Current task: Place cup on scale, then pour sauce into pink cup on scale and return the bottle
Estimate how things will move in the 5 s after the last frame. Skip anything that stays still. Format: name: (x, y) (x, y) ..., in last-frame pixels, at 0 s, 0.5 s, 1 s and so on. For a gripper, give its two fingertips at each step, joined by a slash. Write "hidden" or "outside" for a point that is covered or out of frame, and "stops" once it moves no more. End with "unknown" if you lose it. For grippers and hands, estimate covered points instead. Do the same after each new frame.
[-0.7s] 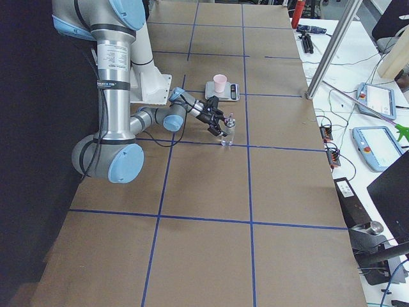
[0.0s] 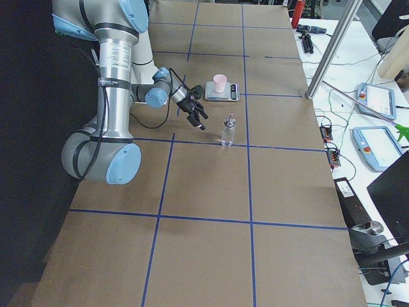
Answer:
robot's right gripper: (208, 119)/(205, 129) (199, 105)/(196, 112) (215, 96)/(215, 102) (243, 107)/(248, 115) (256, 134)/(265, 150) (246, 170)/(254, 190) (239, 185)/(244, 207) (239, 187)/(242, 210) (236, 190)/(239, 213) (232, 199)/(235, 223) (234, 203)/(236, 227)

